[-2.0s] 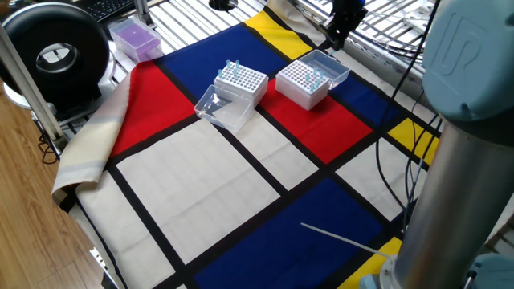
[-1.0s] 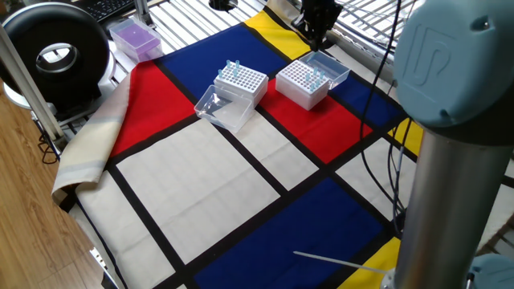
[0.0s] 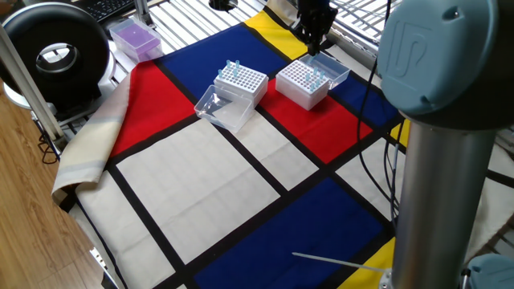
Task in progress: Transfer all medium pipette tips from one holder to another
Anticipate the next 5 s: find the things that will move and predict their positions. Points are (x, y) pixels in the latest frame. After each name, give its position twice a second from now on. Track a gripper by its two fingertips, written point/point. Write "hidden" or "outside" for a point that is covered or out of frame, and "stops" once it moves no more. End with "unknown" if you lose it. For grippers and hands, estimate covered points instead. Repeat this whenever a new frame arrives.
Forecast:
light blue pipette tip: (309, 60) (310, 61) (311, 62) (311, 62) (306, 63) (306, 63) (300, 75) stops
gripper: (313, 54)/(313, 54) (314, 56)/(315, 55) (313, 57)/(313, 57) (309, 58)/(309, 57) (303, 63)/(303, 63) (302, 69)/(302, 69) (306, 71)/(307, 71) stops

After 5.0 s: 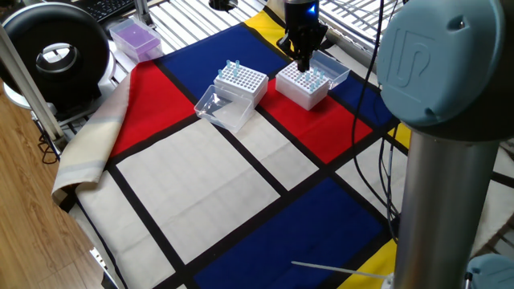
gripper: (311, 72)/(311, 72) (308, 73)/(309, 73) (309, 73)/(309, 72) (308, 74)/(312, 71) (309, 74)/(314, 70) (310, 73)/(314, 69) (297, 66)/(301, 64) (285, 59)/(288, 57) (274, 56)/(278, 53) (270, 54)/(271, 53) (273, 55)/(274, 55)

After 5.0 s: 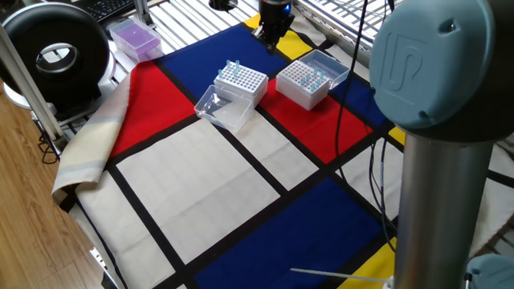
gripper: (270, 54)/(271, 54) (273, 55)/(273, 55) (270, 56)/(272, 56) (255, 61)/(262, 56) (246, 63)/(253, 59) (236, 67)/(243, 62) (229, 70)/(237, 66) (230, 71)/(237, 67) (230, 73)/(237, 68) (230, 75)/(236, 71) (233, 74)/(235, 73)

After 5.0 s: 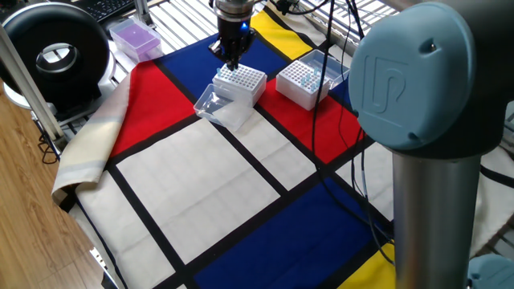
light blue pipette tip: (232, 71) (232, 71) (234, 65) (239, 62) (245, 60) (267, 53) (278, 50) (286, 49) (289, 49) (288, 49) (284, 47)
gripper: (230, 61)/(230, 61) (231, 58)/(232, 58) (233, 58)/(234, 58) (237, 56)/(237, 56) (246, 51)/(246, 51) (263, 44)/(264, 44) (279, 42)/(279, 41) (287, 41)/(287, 41) stops

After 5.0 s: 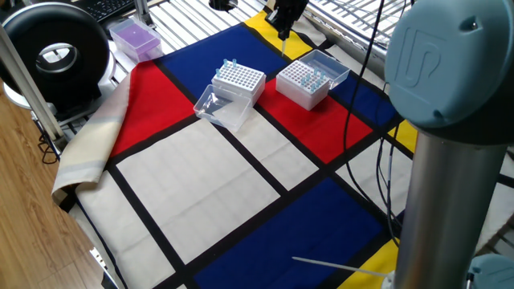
light blue pipette tip: (284, 47) (297, 48) (300, 51) (304, 57) (306, 60) (306, 61) (305, 65) stops
gripper: (282, 39)/(282, 38) (293, 39)/(293, 39) (300, 43)/(301, 42) (303, 48)/(303, 48) (305, 51)/(305, 51) (306, 52)/(306, 51) (303, 55)/(307, 52) (303, 57)/(308, 53) (303, 57)/(308, 53) (296, 57)/(301, 53) (280, 55)/(285, 51)

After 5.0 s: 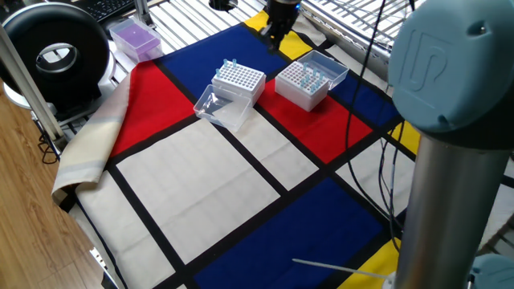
gripper: (270, 54)/(276, 50) (261, 54)/(264, 52) (262, 54)/(264, 52) (257, 57)/(263, 52) (248, 58)/(255, 52) (239, 60)/(246, 53) (235, 61)/(241, 55) (233, 63)/(240, 56) (231, 65)/(238, 59) stops

